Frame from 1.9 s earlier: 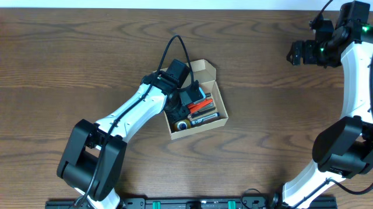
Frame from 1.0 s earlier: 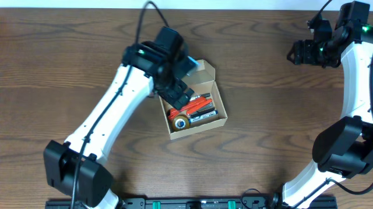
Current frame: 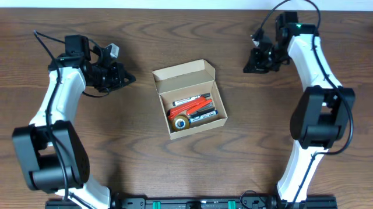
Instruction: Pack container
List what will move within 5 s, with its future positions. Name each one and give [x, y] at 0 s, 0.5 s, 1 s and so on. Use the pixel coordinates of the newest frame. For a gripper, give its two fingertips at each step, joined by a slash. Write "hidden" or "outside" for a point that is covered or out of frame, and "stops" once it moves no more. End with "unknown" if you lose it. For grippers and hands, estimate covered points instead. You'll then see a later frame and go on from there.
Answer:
cardboard box with hinged lid: [190, 99] [190, 99] [190, 99] [190, 99] [190, 99] [190, 96] [191, 95] [191, 94] [190, 92] [189, 90] [190, 95]
robot's left gripper: [133, 79]/[134, 79] [142, 92]/[142, 91] [145, 89]/[145, 89] [152, 87]/[153, 86] [156, 87]/[156, 86] [157, 85]/[157, 85] [159, 83]/[159, 83] [159, 82]/[159, 82] [159, 82]/[159, 82] [159, 73]/[159, 73] [168, 70]/[168, 70]
robot's right gripper: [245, 71]/[245, 71] [237, 79]/[237, 79] [228, 76]/[228, 76] [220, 73]/[220, 73] [212, 78]/[212, 78] [206, 75]/[206, 75] [207, 81]/[207, 81] [207, 78]/[207, 78] [206, 77]/[206, 77] [205, 74]/[205, 74] [210, 74]/[210, 74]

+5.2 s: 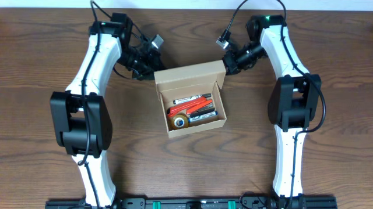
cardboard box with hinged lid: [191, 99] [192, 102] [193, 106] [194, 109] stops
robot's left gripper: [169, 78]/[169, 77] [163, 93]/[164, 93] [94, 77]/[117, 78] [105, 103]/[126, 102] [104, 114]/[126, 112] [104, 111]/[127, 109] [104, 111]/[127, 109] stops
robot's right gripper: [215, 75]/[215, 75] [230, 61]/[230, 61] [226, 48]/[226, 48] [215, 40]/[215, 40] [210, 54]/[210, 54] [213, 69]/[213, 69] [222, 87]/[222, 87] [211, 84]/[211, 84] [194, 111]/[194, 111] [196, 116]/[196, 116] [189, 103]/[191, 102]

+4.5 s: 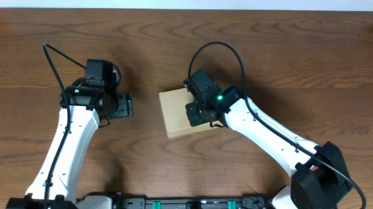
robot's left gripper: [105, 109]/[128, 107] [105, 108]/[128, 106] [88, 81]/[118, 78] [86, 71]/[117, 68] [83, 119]/[114, 114] [79, 122]/[110, 116] [84, 139]/[114, 133] [87, 157]/[117, 151] stops
robot's right gripper: [196, 116]/[196, 116] [189, 103]/[191, 102] [230, 42]/[259, 37] [299, 59]/[329, 65] [279, 112]/[309, 115] [277, 119]/[307, 122] [276, 120]/[307, 123] [274, 112]/[306, 113] [260, 107]/[293, 102] [264, 112]/[298, 109] [261, 120]/[293, 118]

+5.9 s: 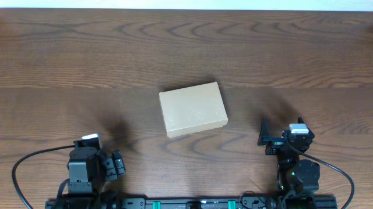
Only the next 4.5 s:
robot's left gripper: [87, 158]/[117, 152] [87, 158]/[117, 152] [85, 148]/[115, 143] [80, 118]/[113, 116] [82, 116]/[115, 115] [87, 118]/[119, 118] stops

